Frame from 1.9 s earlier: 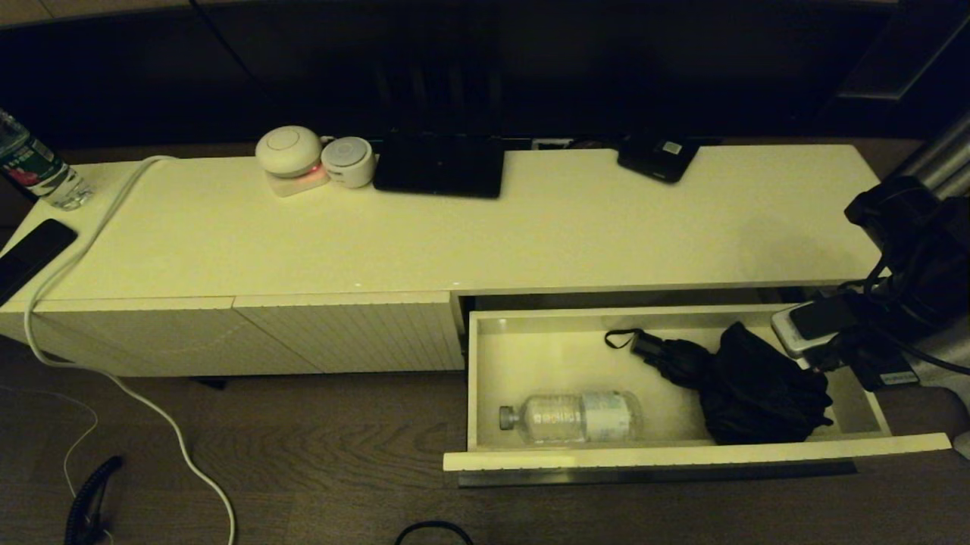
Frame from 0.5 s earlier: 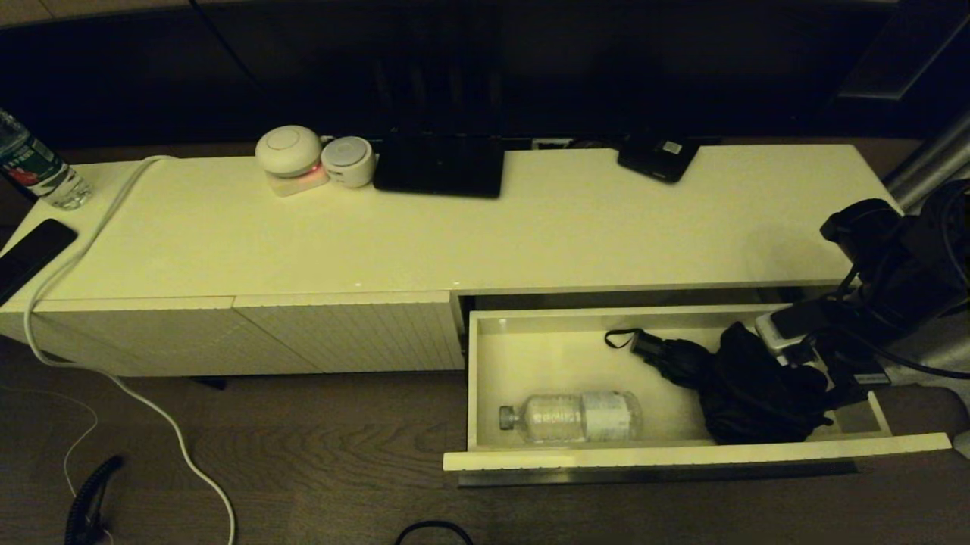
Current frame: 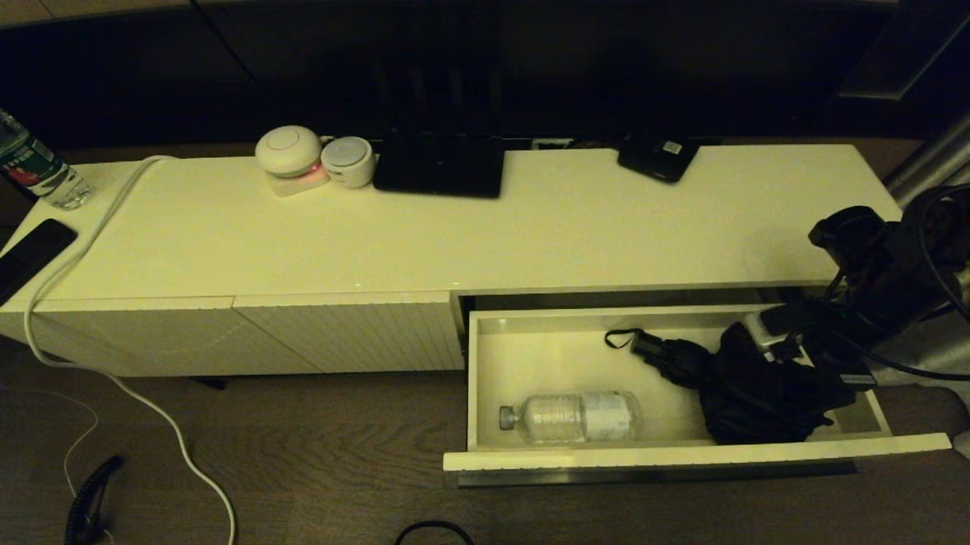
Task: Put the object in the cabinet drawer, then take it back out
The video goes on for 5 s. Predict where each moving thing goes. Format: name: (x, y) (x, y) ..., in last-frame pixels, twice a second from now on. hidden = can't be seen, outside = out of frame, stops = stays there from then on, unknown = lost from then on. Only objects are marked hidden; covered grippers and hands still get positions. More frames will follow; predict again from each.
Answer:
black folding umbrella: (744, 385) (744, 385) (744, 385) (744, 387) (741, 392) (741, 400) (753, 392) (781, 353) (808, 315) (808, 282) (790, 253)
robot's right gripper: (787, 368) (782, 376) (773, 381) (770, 389) (769, 394) (770, 396) (788, 398) (818, 367) (876, 315) (885, 216) (850, 192)

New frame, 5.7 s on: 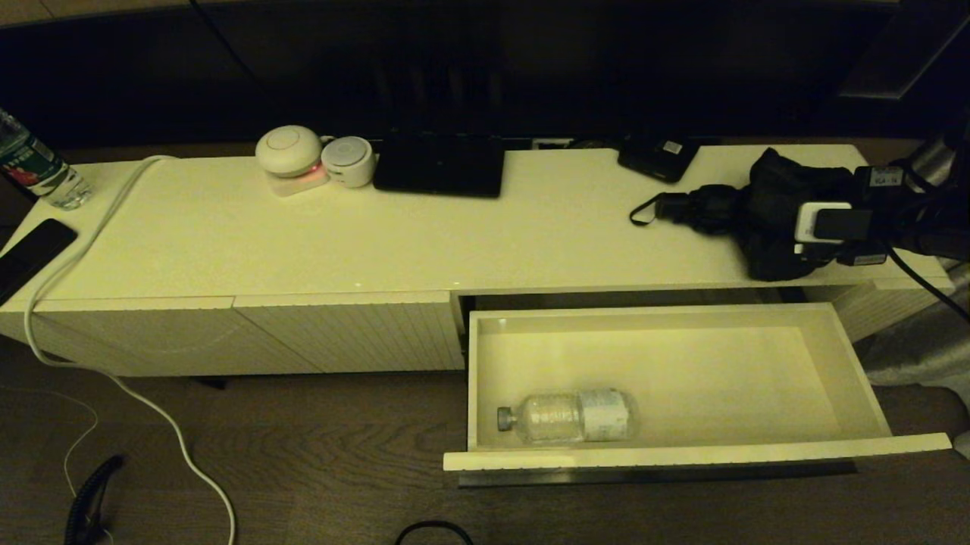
robot's right gripper: (823, 207) (840, 200) (858, 270) (859, 326) (809, 369) (753, 382) (711, 363) (665, 367) (626, 363) (595, 358) (588, 346)

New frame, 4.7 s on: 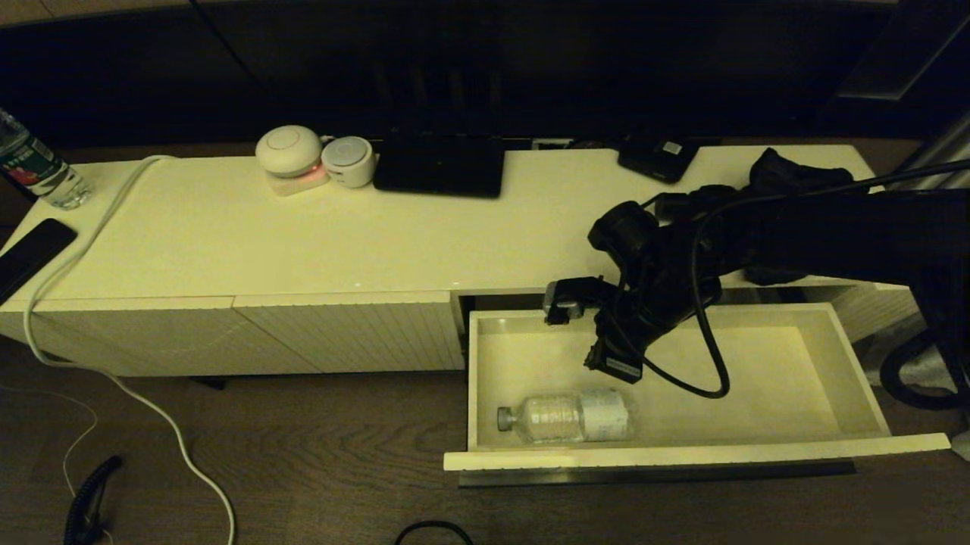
robot's right gripper: (591, 354) (585, 346) (582, 343) (579, 330) (583, 315) (591, 334) (597, 340) (605, 345) (599, 351) (586, 359) (589, 360)

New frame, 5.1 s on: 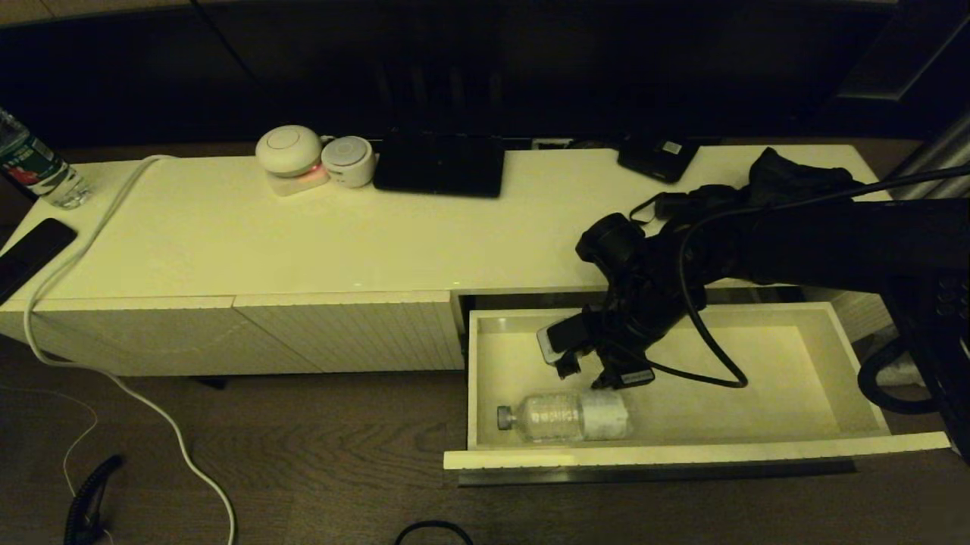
robot's right gripper: (589, 360) (587, 360) (584, 362) (582, 365) (583, 365) (578, 363) (577, 364) (577, 365) (570, 369) (570, 373) (572, 380)

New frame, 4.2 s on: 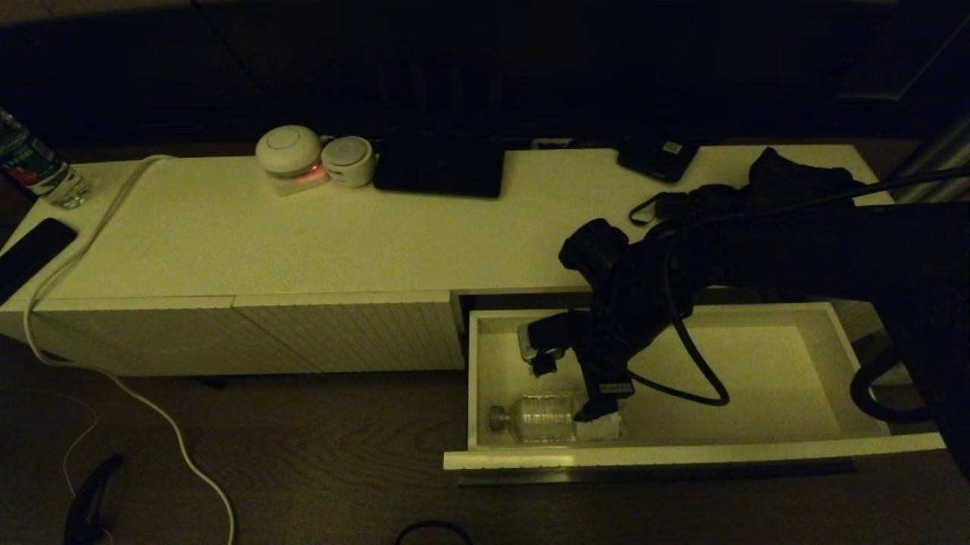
clear plastic bottle with white label: (562, 418) (562, 418) (562, 418) (562, 418) (562, 418) (562, 418) (562, 410) (558, 389) stops

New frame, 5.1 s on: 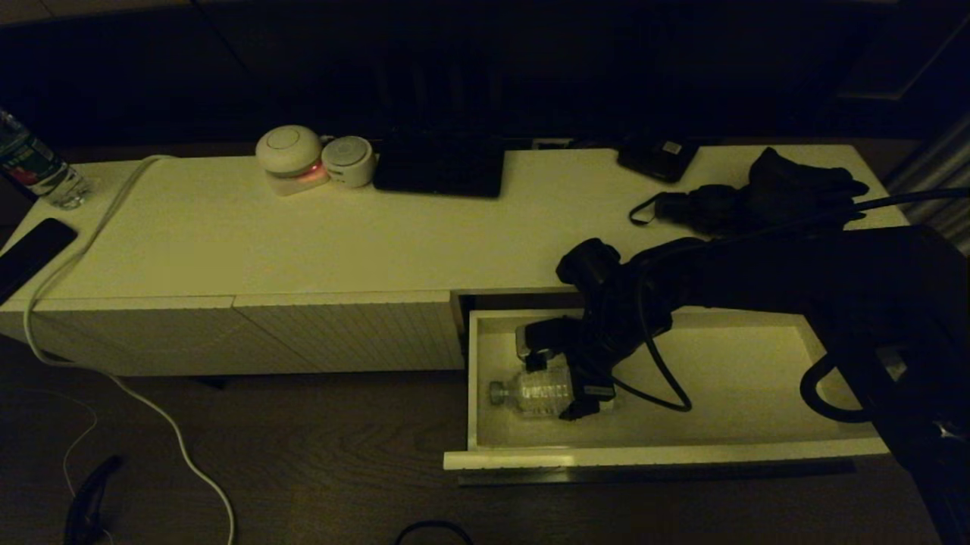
clear plastic bottle with white label: (555, 391) (554, 387) (553, 383) (553, 383) (553, 382) (559, 373) (588, 353) (649, 290) (719, 213) (730, 168) (703, 145)
robot's right gripper: (559, 374) (558, 374) (558, 376) (558, 376) (558, 376) (564, 367) (595, 348) (658, 318) (740, 207) (745, 160) (676, 156)

